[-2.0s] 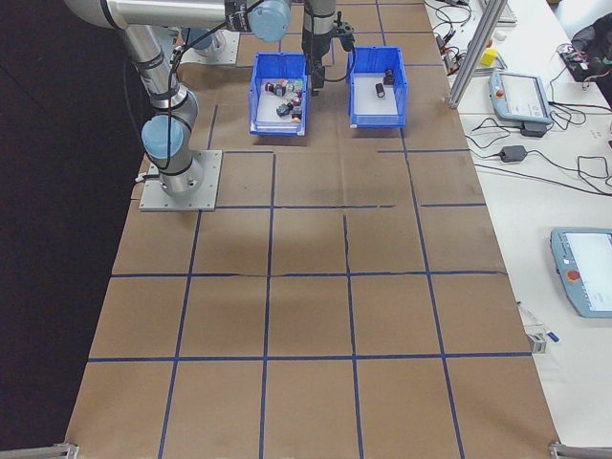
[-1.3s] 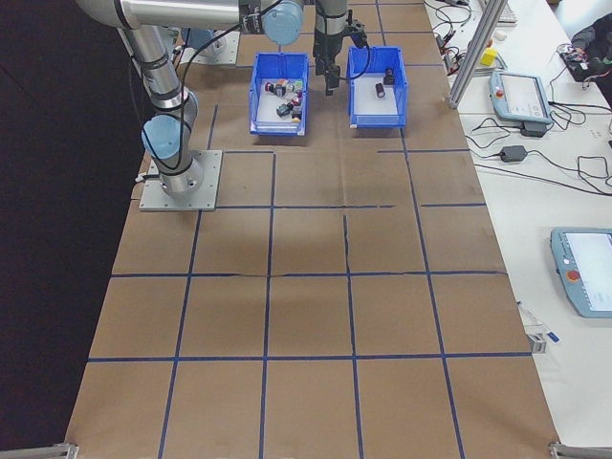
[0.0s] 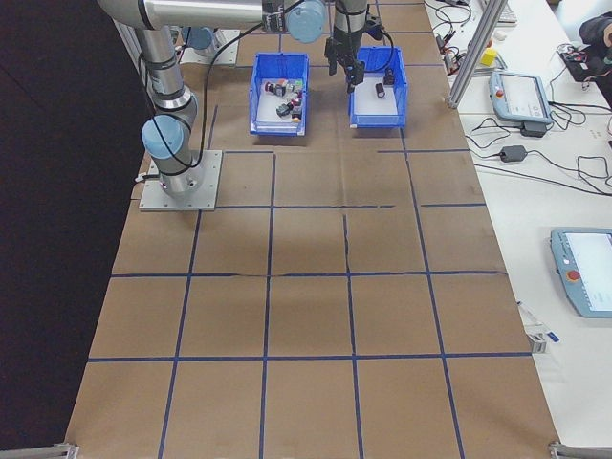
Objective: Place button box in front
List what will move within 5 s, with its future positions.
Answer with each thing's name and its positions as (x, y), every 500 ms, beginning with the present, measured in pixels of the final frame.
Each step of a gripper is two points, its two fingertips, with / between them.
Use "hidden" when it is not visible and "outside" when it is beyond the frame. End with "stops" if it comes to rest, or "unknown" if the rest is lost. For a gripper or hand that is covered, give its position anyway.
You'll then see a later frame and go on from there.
blue bin with buttons: (279, 94) (279, 94) (279, 94) (279, 94) (279, 94) (279, 94) (279, 94) (279, 94) (282, 91) (288, 82) (302, 72)
blue bin with two dark parts: (377, 87) (377, 87) (377, 87) (377, 87) (377, 87) (377, 87) (377, 87) (378, 86) (384, 87) (398, 91) (397, 114)
robot's left gripper: outside outside outside/(305, 8) (275, 21)/(294, 28) (255, 43)/(278, 46) (242, 62)/(264, 62) (243, 75)/(265, 74) (250, 86)/(258, 86) (256, 87)/(256, 87) (268, 75)/(268, 75) (285, 57)/(285, 57)
robot's right gripper: (333, 75)/(350, 92) (341, 75)/(361, 90) (350, 69)/(374, 79) (359, 54)/(384, 61) (352, 54)/(376, 57) (345, 59)/(368, 61) (343, 71)/(361, 72) (351, 77)/(352, 78) (357, 73)/(358, 73) (370, 74)/(371, 74) (374, 105)/(376, 105)

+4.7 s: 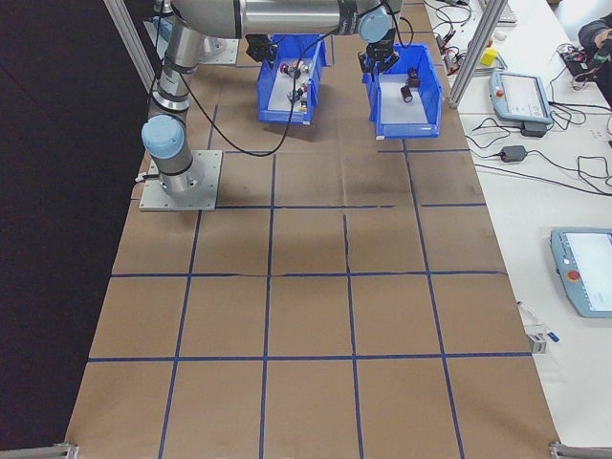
blue bin with buttons: (291, 79) (309, 68) (328, 61) (348, 62) (362, 68) (374, 74) (386, 80) (382, 84) (379, 89) (376, 93) (374, 93)
blue bin with two dark parts: (404, 92) (394, 127) (383, 156) (370, 170) (362, 175) (355, 179) (348, 182) (343, 176) (338, 169) (333, 163) (322, 159)
robot's left gripper: (273, 68)/(273, 68) (290, 54)/(290, 54) (309, 51)/(309, 51) (325, 55)/(325, 55) (345, 56)/(345, 56) (359, 65)/(359, 65) (362, 74)/(362, 74) (360, 77)/(360, 77) (354, 82)/(357, 81) (342, 79)/(365, 76) (350, 64)/(373, 59)
robot's right gripper: (374, 83)/(375, 83) (370, 116)/(371, 116) (346, 145)/(347, 145) (333, 157)/(335, 158) (330, 165)/(331, 165) (326, 171)/(328, 171) (312, 168)/(314, 169) (305, 164)/(307, 164) (304, 154)/(306, 154) (301, 151)/(303, 151) (295, 149)/(297, 149)

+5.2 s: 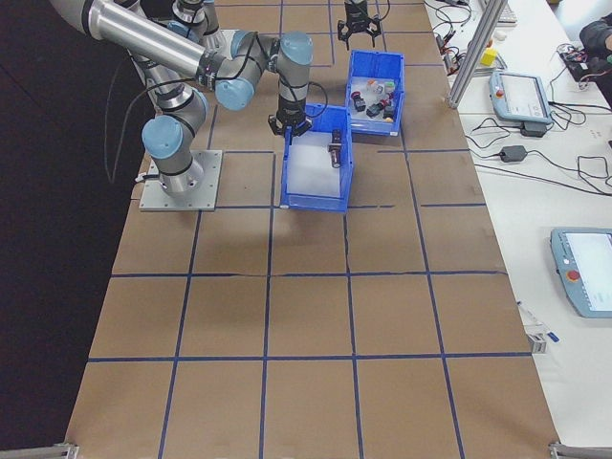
blue bin with two dark parts: (318, 158) (304, 147) (298, 132) (294, 116) (291, 108) (290, 106) stops
robot's left gripper: (350, 50)/(374, 46) (350, 11)/(366, 18) outside/(343, 12) outside outside outside outside outside outside outside outside
robot's right gripper: (288, 143)/(289, 143) (276, 132)/(278, 132) (270, 120)/(272, 120) (268, 104)/(270, 104) (266, 98)/(268, 98) (263, 96)/(265, 96) (253, 91)/(276, 90) (259, 82)/(283, 81) (268, 73)/(292, 75) (285, 85)/(307, 92) (301, 83)/(310, 100)

